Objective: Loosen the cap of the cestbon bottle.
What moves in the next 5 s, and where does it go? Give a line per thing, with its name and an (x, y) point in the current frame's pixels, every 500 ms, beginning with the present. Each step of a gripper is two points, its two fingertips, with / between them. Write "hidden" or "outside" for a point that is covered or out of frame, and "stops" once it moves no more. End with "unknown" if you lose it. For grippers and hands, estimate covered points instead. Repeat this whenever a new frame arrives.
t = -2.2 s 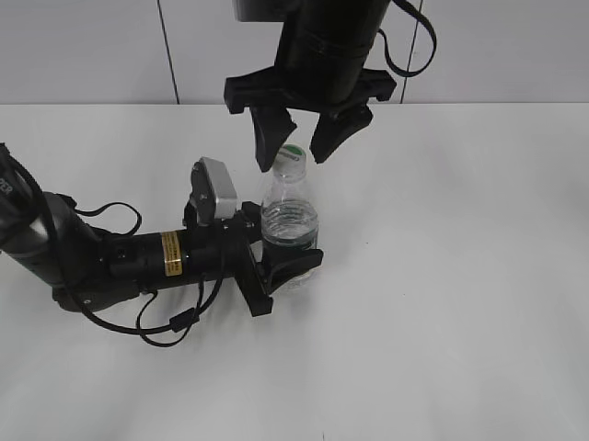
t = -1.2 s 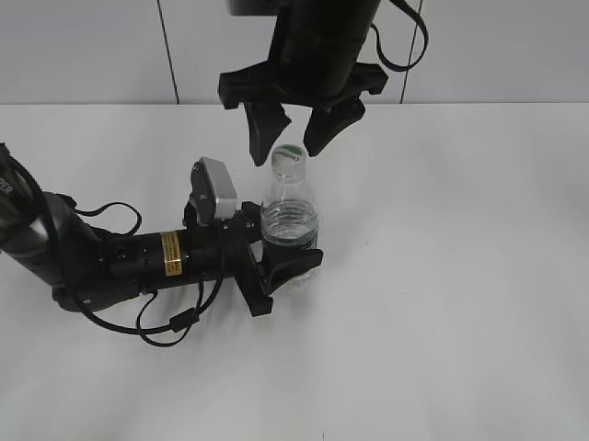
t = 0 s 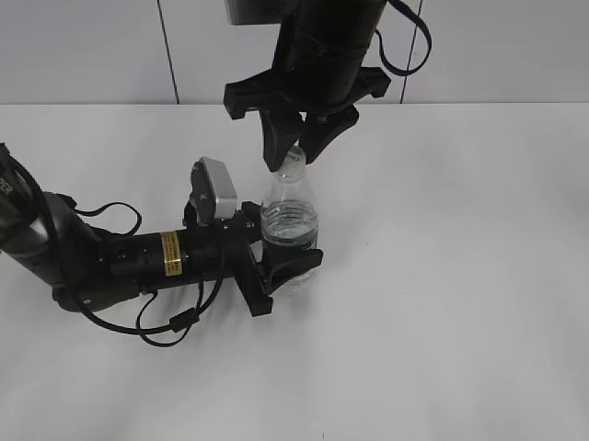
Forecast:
robot's right gripper: (273, 164)/(299, 157) (279, 168)/(296, 153) (284, 170)/(291, 149) (288, 170)/(284, 148) (293, 169)/(280, 147) (295, 168)/(278, 147) (296, 171)/(279, 143) (295, 179)/(281, 135) (269, 178)/(290, 141) (262, 166)/(310, 148) (243, 160)/(298, 154)

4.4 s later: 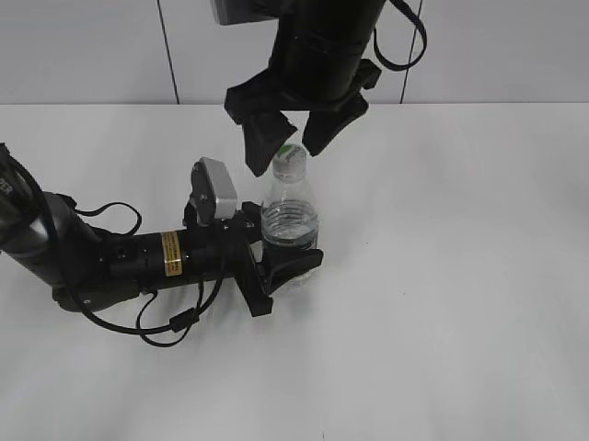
robot's right gripper: (259, 168)/(305, 149) (242, 162)/(297, 156) (258, 151)/(312, 142) (260, 151)/(314, 141) (260, 164)/(312, 153) (277, 161)/(302, 154) (279, 164)/(298, 150) (285, 166)/(292, 146) (289, 167)/(285, 144) (296, 166)/(284, 143) (301, 162)/(288, 140)

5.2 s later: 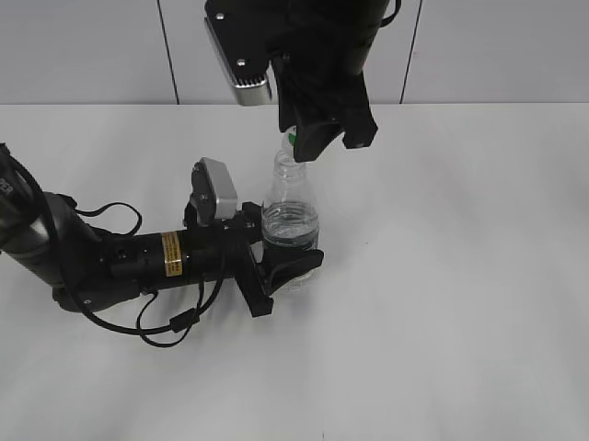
white and green bottle cap: (298, 141) (317, 111) (377, 66) (481, 70) (515, 155) (498, 199) (482, 235) (475, 238) stops
robot's right gripper: (304, 154)/(291, 131) (304, 124)/(299, 99) (351, 66)/(370, 47) (481, 50)/(507, 40) (494, 165)/(517, 157) (467, 214)/(489, 208) (469, 238)/(490, 233) (463, 234)/(490, 227) (469, 228)/(512, 214) (479, 211)/(523, 197) (481, 215)/(525, 200)

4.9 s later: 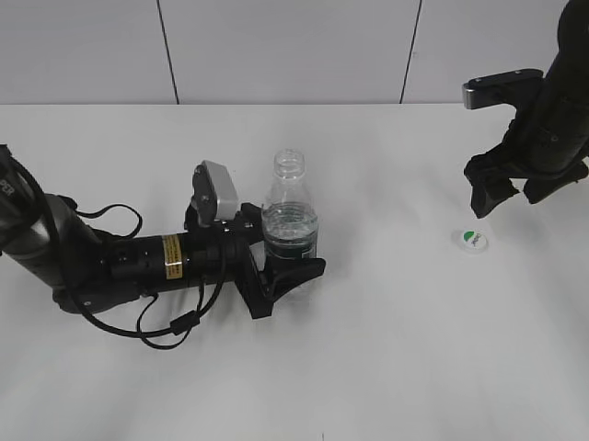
robot's left gripper: (306, 231)/(321, 261) (305, 228)/(322, 258) (308, 178)/(327, 209) (309, 116)/(330, 147) (267, 41)/(300, 65) (94, 30)/(142, 31) outside/(8, 40) outside outside outside outside
robot's right gripper: (481, 214)/(525, 199) (484, 218)/(528, 204) (486, 222)/(530, 207) (486, 222)/(530, 208) (486, 222)/(531, 208) (489, 228)/(533, 214) (489, 231)/(533, 217) (485, 231)/(530, 218) (484, 231)/(530, 218) (489, 211)/(535, 198) (515, 151)/(567, 136)

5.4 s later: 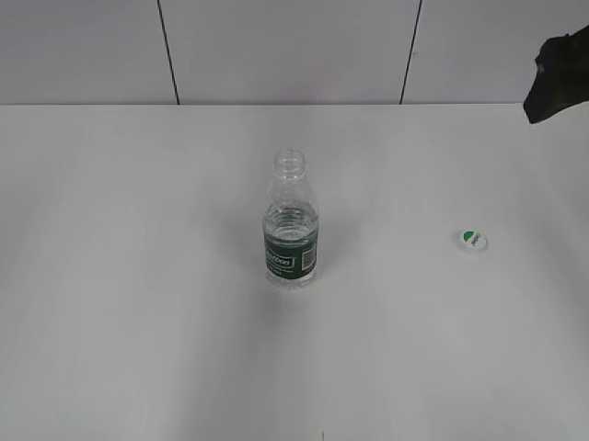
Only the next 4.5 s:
robot's right gripper: (538, 116)/outside (565, 85)/outside outside outside outside outside stops

